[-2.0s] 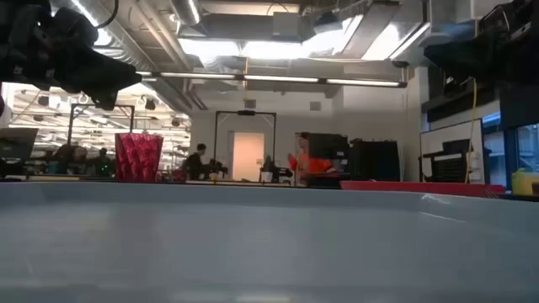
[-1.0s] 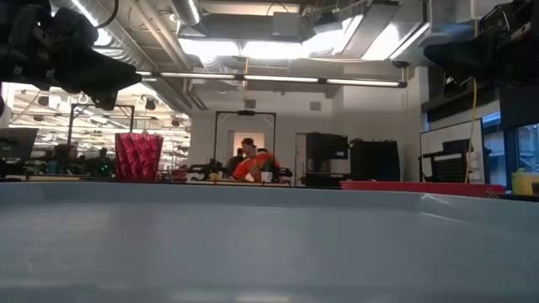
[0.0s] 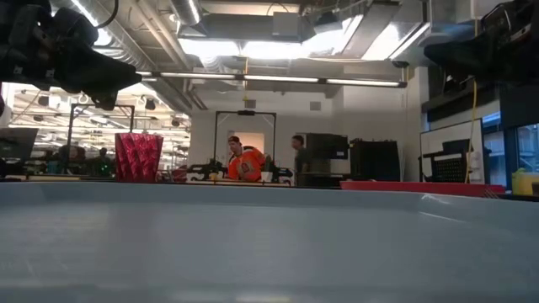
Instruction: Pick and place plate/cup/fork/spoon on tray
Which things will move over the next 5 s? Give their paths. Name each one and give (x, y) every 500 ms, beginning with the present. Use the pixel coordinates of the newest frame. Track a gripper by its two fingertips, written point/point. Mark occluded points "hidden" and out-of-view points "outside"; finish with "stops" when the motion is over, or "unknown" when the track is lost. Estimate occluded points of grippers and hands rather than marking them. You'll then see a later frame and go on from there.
red plate: (407, 188) (407, 188) (407, 188) (407, 188) (407, 188) (407, 188) (407, 188) (407, 188) (407, 188) (392, 180) (368, 168)
robot's right gripper: (410, 59)/(410, 59) (409, 56)/(409, 56) (397, 97)/(397, 97) (395, 116)/(395, 116) (395, 79)/(395, 79) (407, 34)/(407, 34) (430, 124)/(430, 124) (383, 145)/(382, 146) (373, 171)/(375, 170) (372, 196)/(374, 193) (370, 199)/(371, 198)

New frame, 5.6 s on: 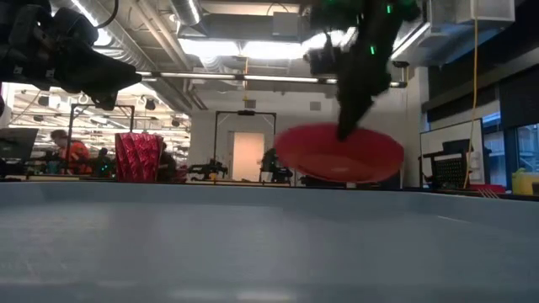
red plate: (339, 153) (297, 101) (261, 84) (278, 118) (286, 159) (265, 193) (256, 204) (246, 202) (202, 209) (194, 210) (194, 210)
robot's right gripper: (324, 139)/(324, 139) (313, 65)/(312, 65) (321, 70)/(319, 71) (342, 20)/(320, 45) (324, 39)/(319, 42) (416, 169)/(414, 168) (395, 194)/(395, 194) (379, 215)/(378, 215) (350, 191)/(350, 191) (340, 53)/(340, 53) (410, 89)/(410, 89)

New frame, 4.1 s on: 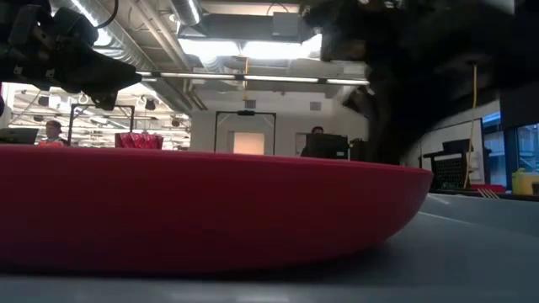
robot's left gripper: (138, 78)/(134, 72) (138, 78)/(134, 72) (138, 77)/(134, 72) (143, 37)/(140, 32) (152, 27)/(151, 19) (155, 36)/(155, 29) (137, 32)/(138, 24) (153, 25)/(154, 20) (172, 78)/(174, 77) (168, 99)/(171, 99) (165, 118)/(170, 118)
robot's right gripper: (338, 178)/(338, 178) (345, 52)/(345, 52) (415, 92)/(415, 92) (426, 107)/(426, 107) (423, 105)/(423, 105) (424, 106)/(424, 106) (426, 114)/(426, 114) (423, 110)/(423, 110) (418, 109)/(418, 109) (417, 112)/(417, 112) (422, 116)/(422, 116)

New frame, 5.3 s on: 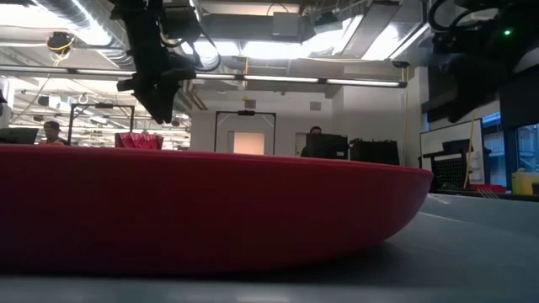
red textured cup: (138, 159) (138, 159) (138, 159) (138, 159) (138, 157) (136, 136) (124, 125) (106, 130) (101, 134) (104, 137) (106, 141)
robot's left gripper: (161, 119)/(167, 119) (158, 119)/(164, 119) (155, 124)/(160, 125) (153, 136)/(158, 138) (154, 140)/(156, 141) (157, 124)/(157, 124) (136, 87)/(137, 87) (117, 102)/(117, 102) (128, 109)/(128, 108) (134, 109)/(135, 108) (132, 109)/(135, 107)

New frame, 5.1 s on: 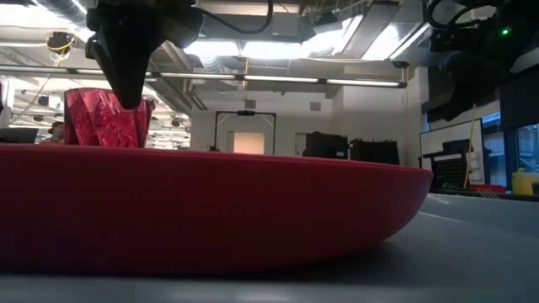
robot's left gripper: (132, 109)/(135, 108) (129, 105)/(132, 103) (193, 42)/(193, 40) (202, 61)/(203, 64) (163, 89)/(164, 89) (150, 60)/(149, 56) (138, 51)/(134, 48) stops
robot's right gripper: (430, 124)/(430, 124) (430, 124)/(430, 124) (429, 124)/(429, 124) (419, 120)/(419, 120) (416, 117)/(416, 117) (414, 115)/(415, 115) (415, 115)/(415, 115) (414, 115)/(415, 115) (413, 115)/(414, 114) (436, 133)/(437, 133) (504, 151)/(505, 152)

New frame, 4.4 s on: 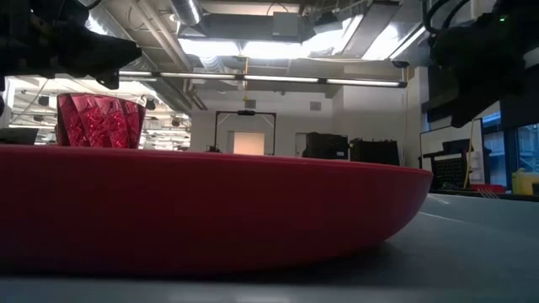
robot's right gripper: (435, 132)/(436, 132) (490, 148)/(491, 148) (526, 179)/(527, 179) (533, 191)/(535, 191) (527, 191)/(529, 191) (483, 188)/(485, 188) (495, 192)/(501, 192) (523, 199)/outside (517, 213)/(537, 216) (520, 224)/outside (520, 227)/outside

